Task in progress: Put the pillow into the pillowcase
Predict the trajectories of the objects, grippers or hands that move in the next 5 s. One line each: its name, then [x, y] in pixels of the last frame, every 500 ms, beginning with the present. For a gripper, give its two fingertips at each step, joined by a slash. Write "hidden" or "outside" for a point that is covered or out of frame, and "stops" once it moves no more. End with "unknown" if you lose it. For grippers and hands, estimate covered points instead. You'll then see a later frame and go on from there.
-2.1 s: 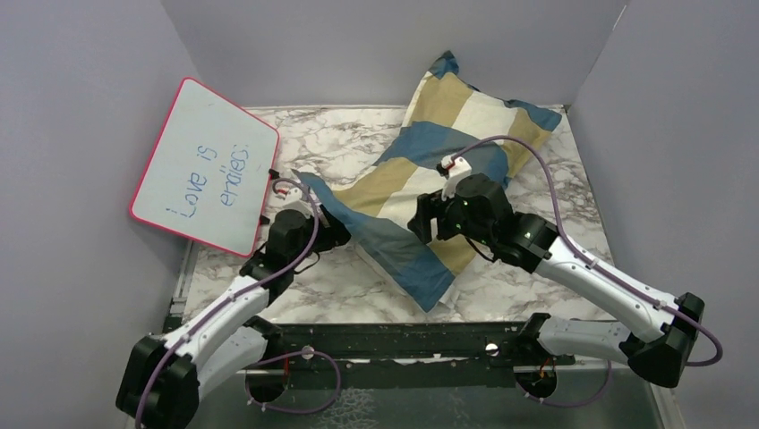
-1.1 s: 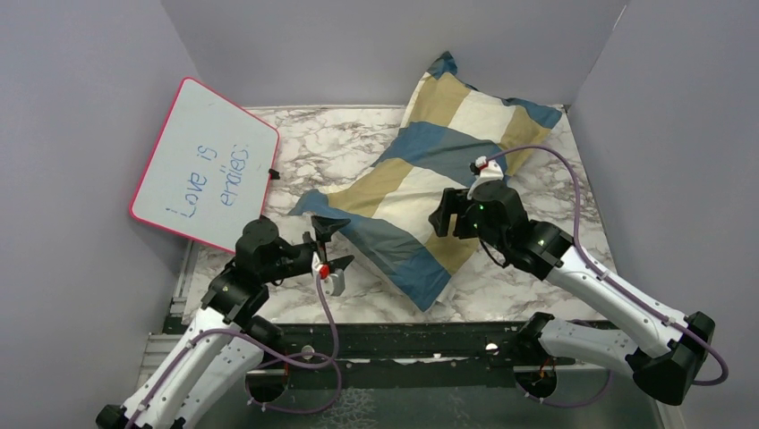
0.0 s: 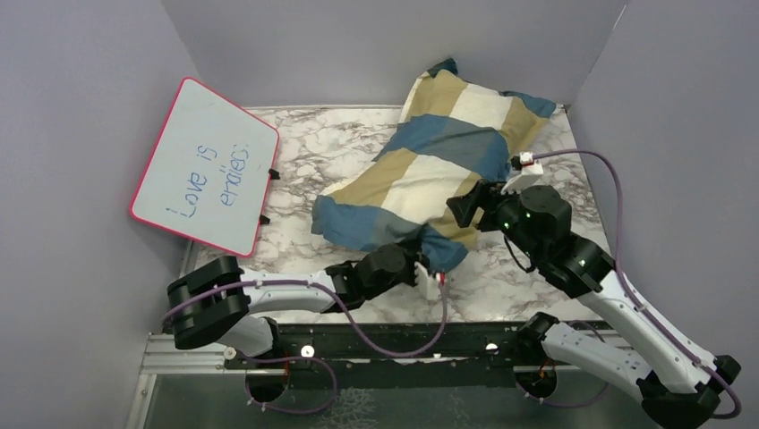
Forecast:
white pillow: hidden [394, 137] [390, 149] [389, 154] [379, 153] [370, 179] [370, 201] [382, 200] stops
blue, tan and cream checked pillowcase: [434, 168] [427, 123] [418, 118] [415, 116] [404, 116] [406, 167] [421, 208] [422, 200] [420, 196] [418, 197] [434, 186]
robot's left gripper: [420, 242]/[420, 242] [380, 96]/[380, 96] [340, 159]/[340, 159] [340, 157]/[340, 156] [335, 157]/[335, 157] [325, 165]/[325, 165] [330, 170]/[330, 170] [324, 178]/[337, 170] [339, 165]/[361, 181] [371, 187]/[386, 212] [403, 182]/[403, 182]
robot's right gripper: [450, 198]/[476, 197] [457, 181]/[482, 177] [423, 191]/[448, 188] [420, 170]/[444, 167] [422, 161]/[422, 161] [379, 167]/[379, 167] [370, 188]/[370, 188] [393, 155]/[393, 155] [393, 155]/[393, 155] [390, 159]/[390, 159] [378, 165]/[378, 165]

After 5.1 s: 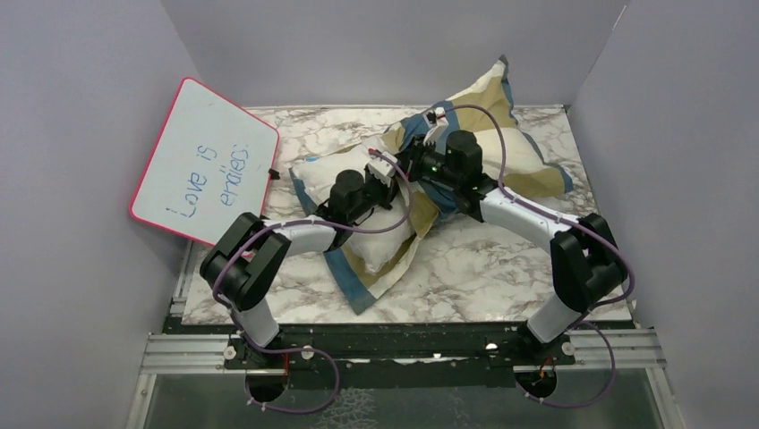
white pillow: [379, 201] [386, 198] [390, 194] [389, 189] [386, 179] [392, 166] [384, 163] stops
robot's left gripper: [406, 180]/[406, 180] [369, 159]/[388, 165] [297, 169]/[316, 159] [305, 206]/[317, 196] [309, 216]/[315, 209] [351, 219]/[357, 211] [378, 221]/[385, 210] [391, 216]/[395, 201] [388, 222]/[388, 222] [384, 230]/[384, 223] [385, 221]/[386, 211]
robot's right gripper: [379, 163]/[379, 163] [389, 162]/[406, 157] [363, 190]/[383, 173] [356, 238]/[366, 212] [378, 184]/[379, 183] [382, 183]/[383, 182] [385, 170]/[386, 170] [388, 171]/[388, 171] [400, 164]/[400, 164] stops

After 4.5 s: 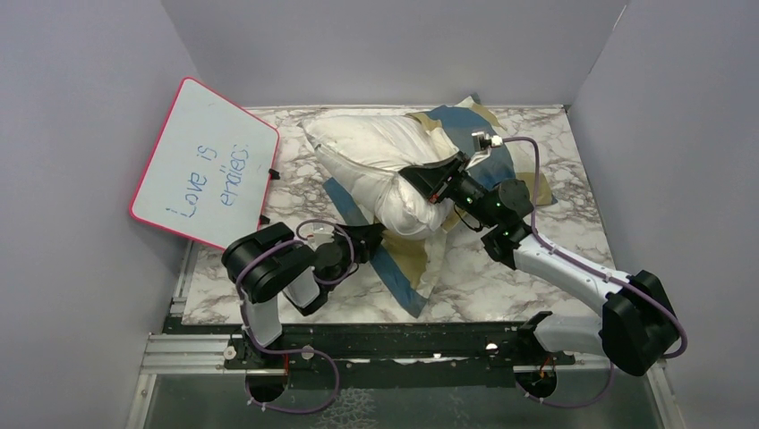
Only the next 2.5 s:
robot's left gripper: [384, 230]/[384, 223] [387, 221]/[388, 211] [391, 240]/[393, 229] [398, 232]/[398, 219] [407, 233]/[408, 214] [416, 213]/[416, 213]

